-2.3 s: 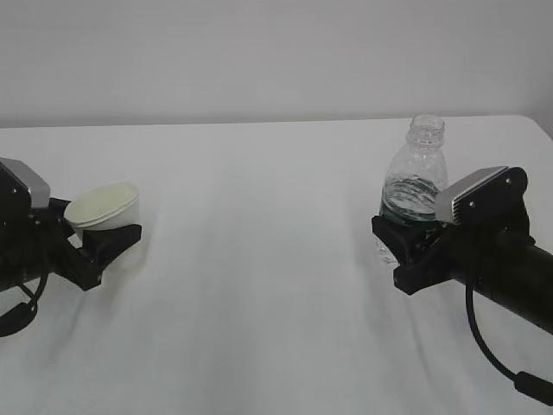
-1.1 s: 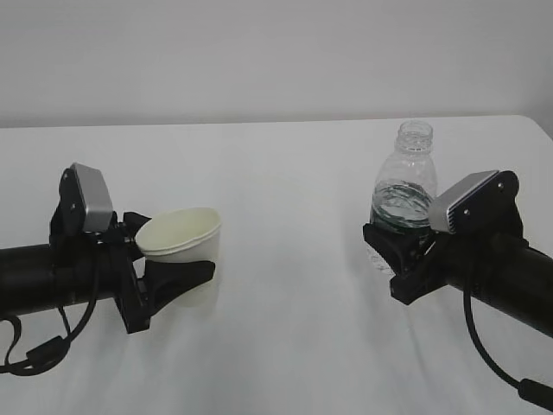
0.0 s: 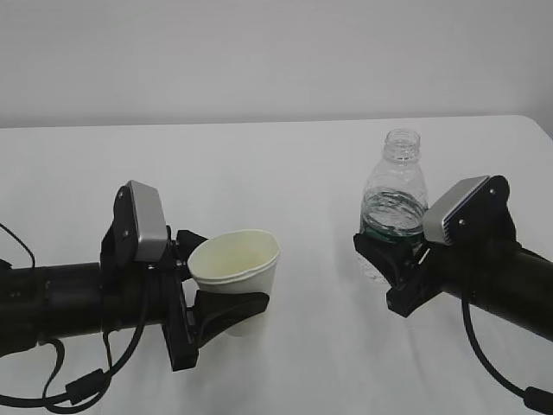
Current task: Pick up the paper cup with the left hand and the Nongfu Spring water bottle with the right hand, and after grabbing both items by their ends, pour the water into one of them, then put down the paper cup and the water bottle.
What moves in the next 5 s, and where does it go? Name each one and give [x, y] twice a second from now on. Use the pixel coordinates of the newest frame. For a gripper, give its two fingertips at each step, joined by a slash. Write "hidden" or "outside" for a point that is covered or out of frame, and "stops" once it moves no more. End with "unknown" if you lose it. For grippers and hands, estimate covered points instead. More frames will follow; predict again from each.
white paper cup: [237, 278] [250, 279] [263, 280] [270, 286] [276, 294] [279, 299] [279, 299] [279, 298] [278, 297] [280, 292] [284, 287]
clear plastic water bottle: [392, 211] [386, 208] [379, 206] [372, 195] [364, 181] [360, 174] stops
robot's left gripper: [248, 262]/[263, 298] [250, 261]/[264, 300] [270, 261]/[283, 305] [292, 271]/[305, 318] [292, 283]/[305, 328] [290, 281]/[304, 326] [290, 281]/[304, 326] [290, 281]/[304, 326] [289, 279]/[304, 323] [293, 265]/[308, 308] [295, 268]/[310, 311]
robot's right gripper: [358, 239]/[383, 217] [350, 243]/[374, 219] [344, 236]/[367, 211] [338, 225]/[361, 199] [331, 209]/[353, 182] [327, 207]/[348, 178] [331, 211]/[350, 178] [338, 206]/[357, 173] [343, 203]/[361, 168] [343, 198]/[361, 163] [342, 198]/[359, 162]

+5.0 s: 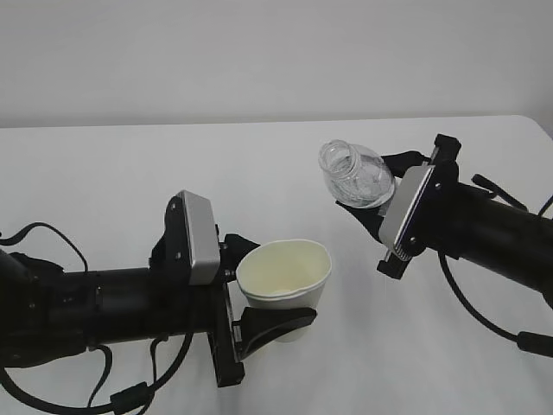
robot's left gripper: [295, 268]/[310, 311] [304, 273]/[319, 318] [304, 273]/[319, 318] [304, 272]/[319, 317] [299, 263]/[316, 305] [299, 264]/[315, 304] [299, 266]/[315, 306] [300, 270]/[315, 311] [300, 271]/[315, 311] [300, 271]/[315, 311] [298, 267]/[314, 306]
robot's right gripper: [342, 198]/[359, 162] [337, 198]/[352, 160] [341, 192]/[354, 155] [345, 189]/[356, 152] [349, 186]/[360, 149] [350, 185]/[359, 149] [350, 185]/[359, 148] [351, 185]/[358, 149] [352, 184]/[358, 148] [352, 180]/[358, 144] [353, 179]/[357, 144]

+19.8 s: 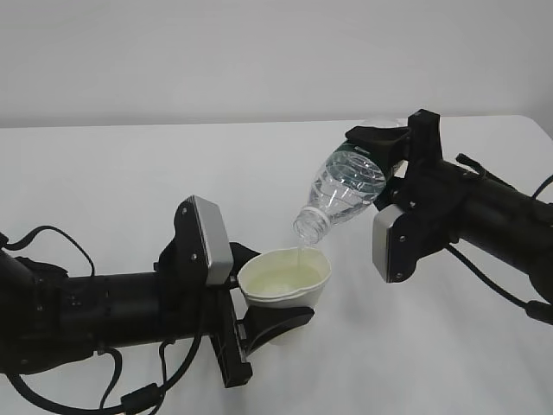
clear plastic water bottle: [353, 177] [353, 177] [353, 177] [353, 173] [353, 169] [353, 165] [355, 160] [358, 155] [362, 149] [364, 144] [366, 140]
robot's right gripper: [353, 166]/[354, 133] [353, 166]/[354, 133] [353, 166]/[354, 133] [352, 166]/[355, 132] [351, 165]/[357, 130] [349, 166]/[358, 129] [347, 166]/[360, 129] [345, 166]/[362, 129] [344, 165]/[364, 130] stops

